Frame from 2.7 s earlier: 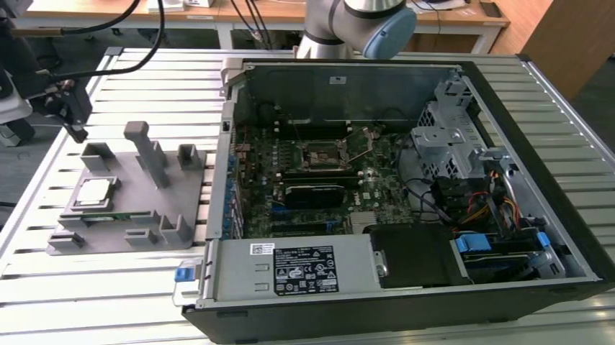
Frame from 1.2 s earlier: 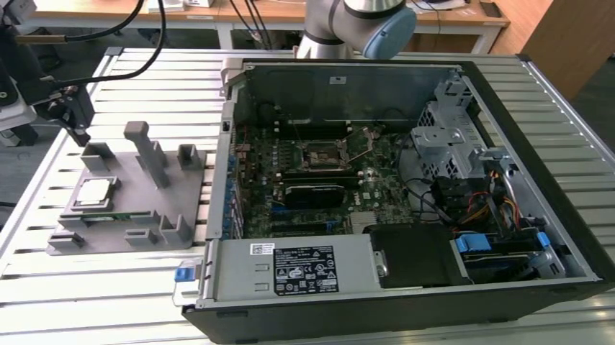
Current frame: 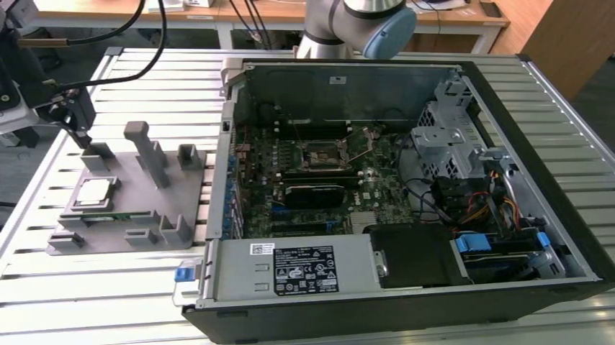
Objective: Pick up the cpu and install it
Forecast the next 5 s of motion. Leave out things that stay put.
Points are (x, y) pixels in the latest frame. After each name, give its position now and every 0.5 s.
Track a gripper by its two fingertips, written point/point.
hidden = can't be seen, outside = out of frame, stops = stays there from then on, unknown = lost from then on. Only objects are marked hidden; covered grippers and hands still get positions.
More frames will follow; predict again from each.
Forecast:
gripper: (86, 151)/(39, 150) (86, 154)/(40, 153) (87, 157)/(41, 157) (88, 160)/(43, 159) (89, 161)/(44, 160) (89, 161)/(44, 161) (90, 162)/(44, 162) (90, 163)/(45, 163) stops

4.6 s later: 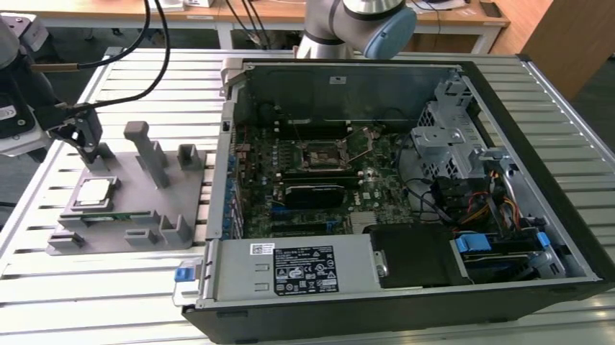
gripper: (92, 165)/(47, 165) (93, 167)/(48, 166) (94, 168)/(50, 168) (95, 170)/(52, 170) (96, 172)/(52, 173) (97, 175)/(54, 177) (99, 178)/(56, 180) (101, 180)/(58, 183) (100, 183)/(58, 185) (101, 184)/(60, 187) (103, 187)/(63, 189)

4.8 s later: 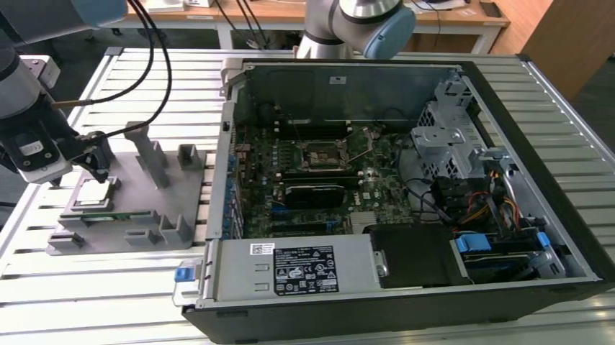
gripper: (103, 186)/(62, 188) (104, 188)/(63, 190) (105, 189)/(65, 191) (108, 191)/(68, 193) (111, 194)/(71, 196) (112, 195)/(74, 198) (113, 197)/(75, 200) stops

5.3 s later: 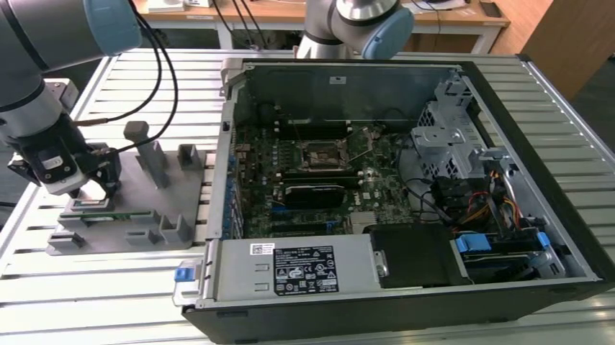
silver square CPU: (93, 191) (93, 191) (93, 191) (93, 191) (91, 189) (89, 186) (87, 184) stops

